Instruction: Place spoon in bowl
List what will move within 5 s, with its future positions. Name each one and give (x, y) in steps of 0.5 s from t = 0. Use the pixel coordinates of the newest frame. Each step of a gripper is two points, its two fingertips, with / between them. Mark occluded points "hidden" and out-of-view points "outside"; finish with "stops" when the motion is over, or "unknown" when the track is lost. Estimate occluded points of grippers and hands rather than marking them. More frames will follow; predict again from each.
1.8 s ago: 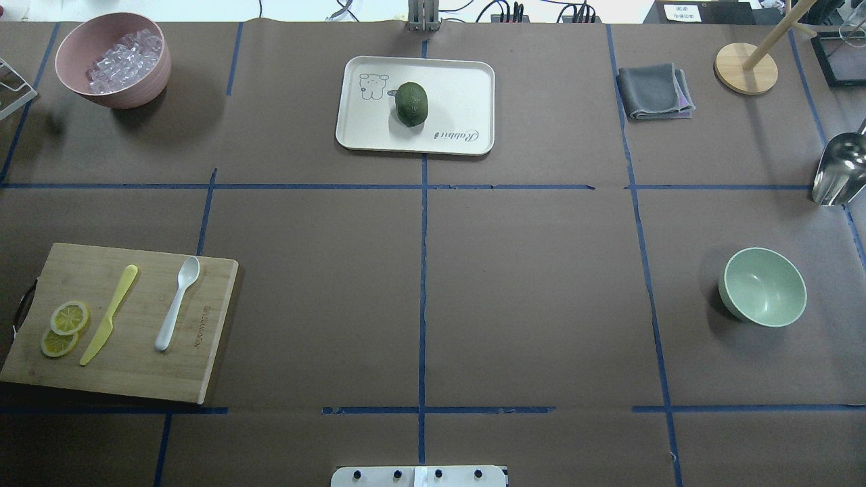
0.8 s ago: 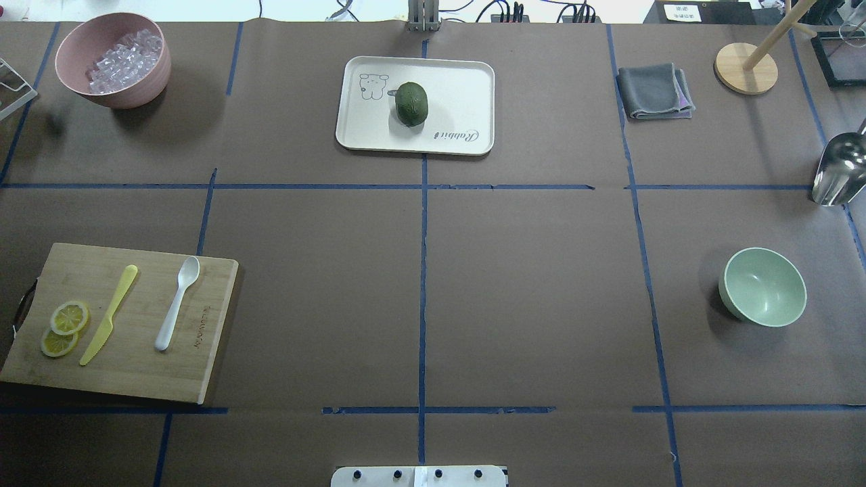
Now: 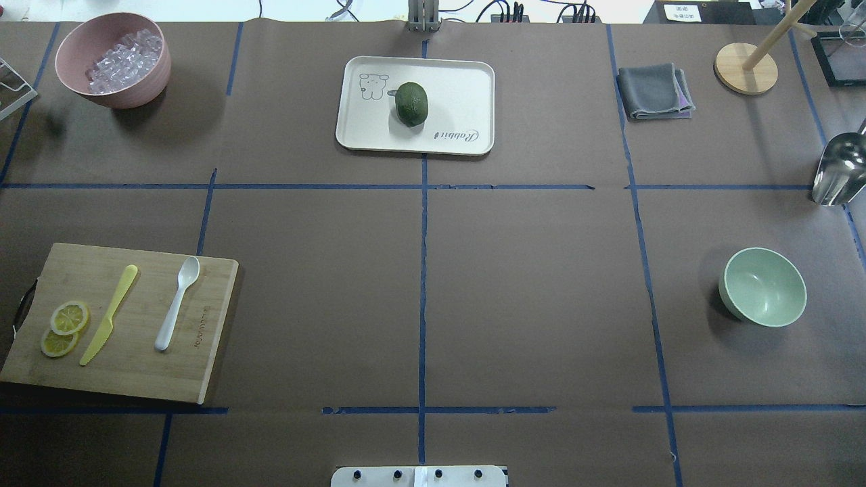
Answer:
light green bowl: (762, 287) (762, 287) (762, 287) (762, 287) (762, 287) (771, 267) (771, 235) (704, 200) (512, 218) (425, 251) (413, 265)
robot's right gripper: outside outside (786, 267)/(835, 274) (770, 291)/(819, 295) (773, 295)/(800, 297) (786, 288)/(789, 289) (807, 250)/(809, 251) (753, 209)/(755, 210) (529, 231)/(532, 232) (451, 268)/(454, 268) (449, 275)/(452, 276)

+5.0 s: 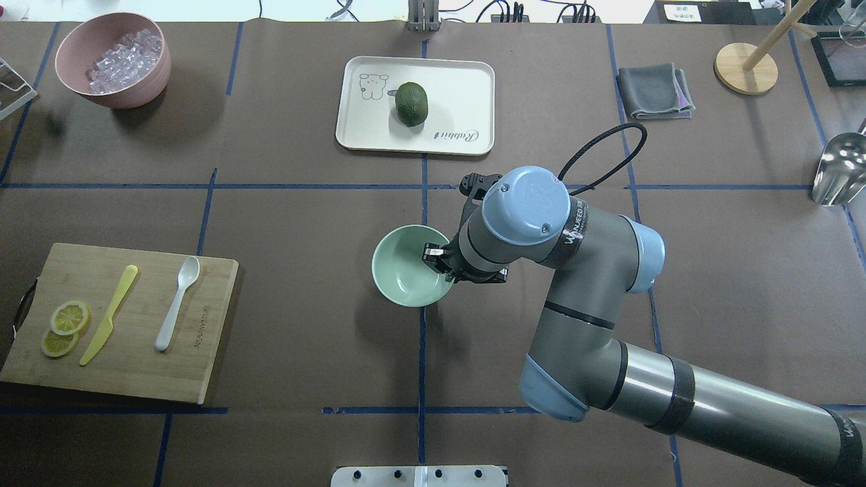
robot's left gripper: outside outside outside outside (8, 239)/(71, 243) (94, 266)/(151, 268) (127, 286)/(181, 288) (145, 289)/(197, 291) (150, 293)/(202, 295) stops
robot's right gripper: (449, 275)/(452, 276) (435, 272)/(466, 280) (426, 265)/(477, 279) (456, 251)/(509, 266) (543, 191)/(598, 198) (694, 148)/(748, 146) (747, 156)/(801, 150) stops

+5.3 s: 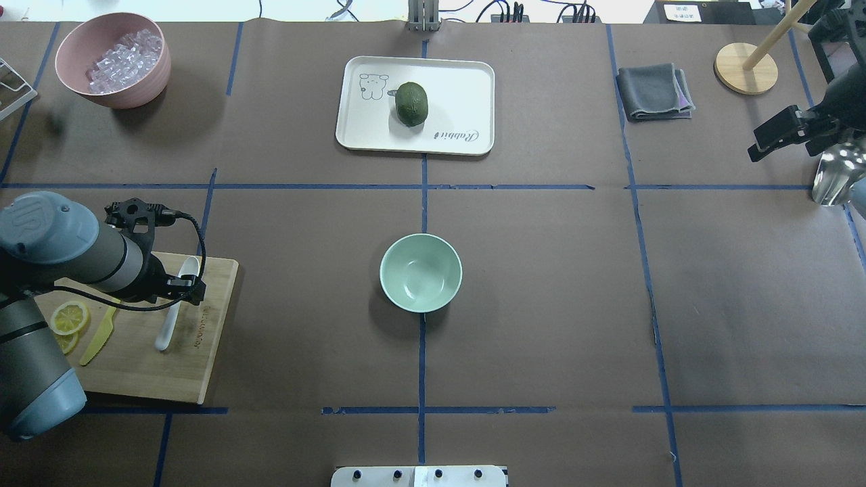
white plastic spoon: (177, 300) (178, 300) (182, 300) (215, 291) (249, 282) (354, 285) (414, 288) (420, 291) stops
robot's left gripper: (156, 296)/(196, 298) (162, 297)/(196, 299) (177, 298)/(186, 298) (179, 301)/(188, 302) (228, 285)/(237, 284) (348, 278)/(357, 276) (413, 280)/(421, 277) (408, 282)/(429, 275) (384, 280)/(437, 263) (280, 256)/(339, 245) (146, 219)/(209, 219)
robot's right gripper: (752, 157)/(805, 152) (753, 156)/(806, 151) (753, 156)/(807, 150) (755, 155)/(809, 150) (763, 153)/(818, 148) (785, 159)/(839, 153) (838, 172)/outside (846, 173)/outside (851, 178)/outside outside outside

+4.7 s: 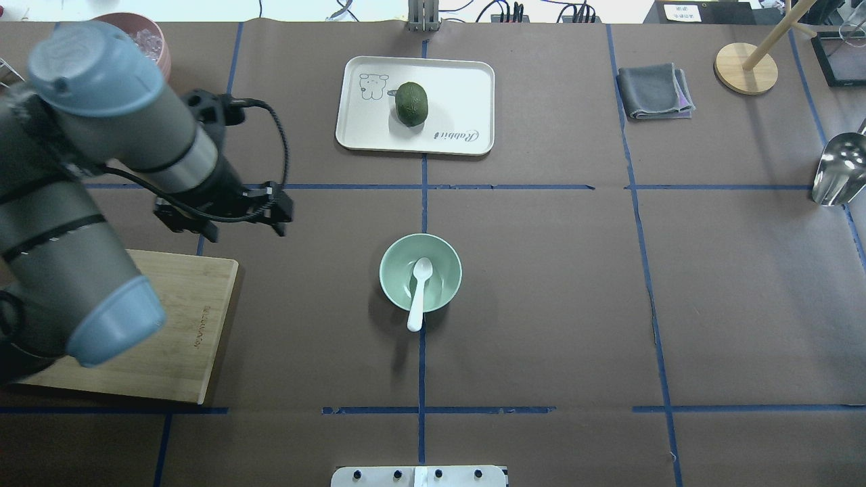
robot's left gripper: (220, 236)/(281, 231) (85, 210)/(147, 214) outside/(15, 198) outside outside outside outside outside outside stops

